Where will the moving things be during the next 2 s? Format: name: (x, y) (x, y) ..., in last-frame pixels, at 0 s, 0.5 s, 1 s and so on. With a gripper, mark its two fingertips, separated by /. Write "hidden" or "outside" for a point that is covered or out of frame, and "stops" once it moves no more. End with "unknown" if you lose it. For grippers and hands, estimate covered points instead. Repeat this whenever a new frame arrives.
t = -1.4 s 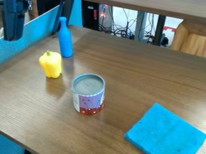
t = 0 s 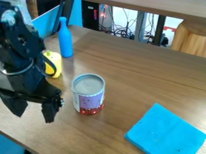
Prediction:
purple cherry can: (88, 94) (90, 93) (93, 91) (104, 86) (122, 77)
black robot gripper: (19, 116)/(49, 122) (30, 111)/(57, 116) (40, 105)/(65, 109) (57, 97)/(81, 102) (78, 89)/(100, 94)

